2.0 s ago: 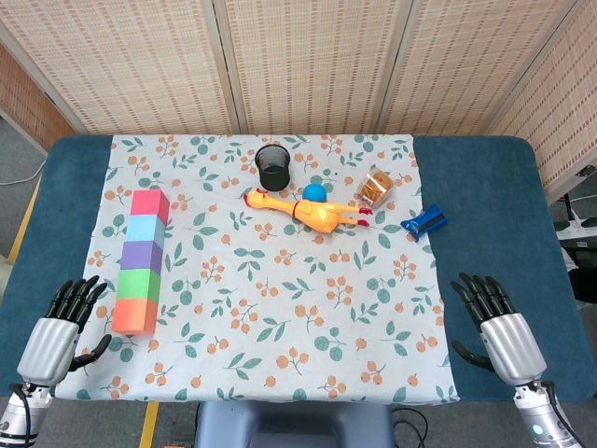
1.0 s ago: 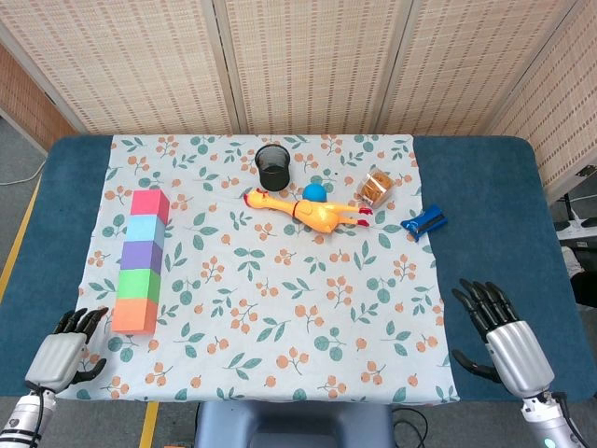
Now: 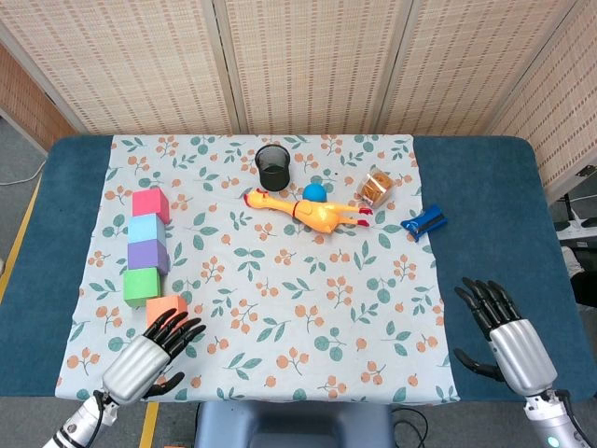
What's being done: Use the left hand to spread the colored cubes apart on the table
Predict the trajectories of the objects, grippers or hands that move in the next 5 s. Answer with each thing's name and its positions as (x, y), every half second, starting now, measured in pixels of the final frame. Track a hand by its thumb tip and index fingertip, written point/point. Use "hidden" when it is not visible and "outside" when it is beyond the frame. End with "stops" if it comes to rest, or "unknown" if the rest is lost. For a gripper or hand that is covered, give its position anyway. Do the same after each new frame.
orange cube: (167, 313) (170, 316) (171, 316) (182, 316) (232, 306) (271, 291) (271, 297) stops
green cube: (142, 287) (139, 287) (139, 287) (139, 287) (139, 287) (139, 287) (139, 287) (133, 288) (116, 291) (97, 292) (99, 291)
left robot hand: (183, 374)/(205, 327) (178, 343)/(198, 298) (176, 332)/(193, 286) (186, 329)/(203, 283) (232, 323)/(253, 279) (250, 316)/(271, 274) (202, 308)/(215, 263) (166, 314)/(178, 268) (137, 317)/(143, 271) (110, 315)/(111, 267) (104, 306)/(105, 258)
right robot hand: (455, 350)/(456, 288) (451, 352)/(451, 292) (451, 353)/(451, 291) (451, 354)/(450, 292) (449, 356)/(446, 294) (450, 353)/(448, 291) (447, 357)/(444, 296) (448, 358)/(444, 297) stops

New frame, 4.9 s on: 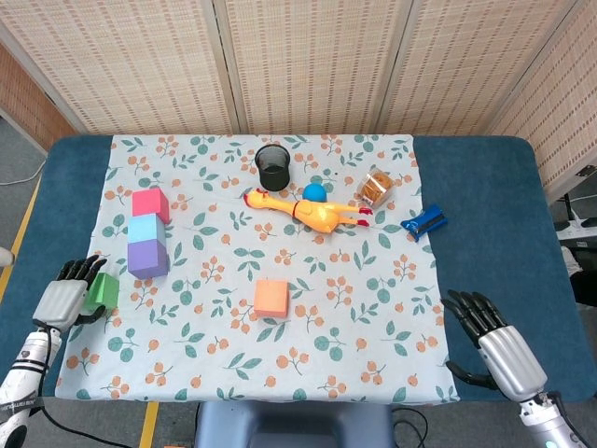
green cube: (99, 292) (100, 296) (99, 331) (105, 335) stops
purple cube: (148, 258) (148, 258) (148, 258) (148, 258) (148, 258) (148, 258) (166, 257) (176, 254) (179, 257) stops
left robot hand: (104, 307)/(106, 259) (105, 309)/(102, 260) (102, 345)/(103, 295) (105, 350)/(108, 298) (114, 295)/(111, 248) (122, 281)/(119, 237) (152, 286)/(154, 241) (201, 295)/(216, 252) (198, 283)/(211, 240) (193, 274)/(204, 231) (192, 274)/(204, 231)

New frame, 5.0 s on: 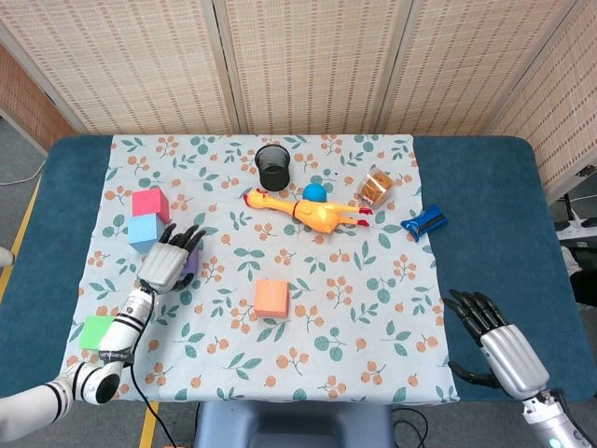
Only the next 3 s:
purple cube: (179, 260) (179, 279) stops
light blue cube: (146, 233) (146, 233) (146, 233) (146, 233) (158, 235) (177, 233) (177, 228)
left robot hand: (192, 274)/(204, 231) (189, 302)/(206, 258) (156, 271)/(159, 224) (142, 254)/(135, 209) (160, 255)/(153, 210) (203, 272)/(205, 224) (224, 289)/(233, 239)

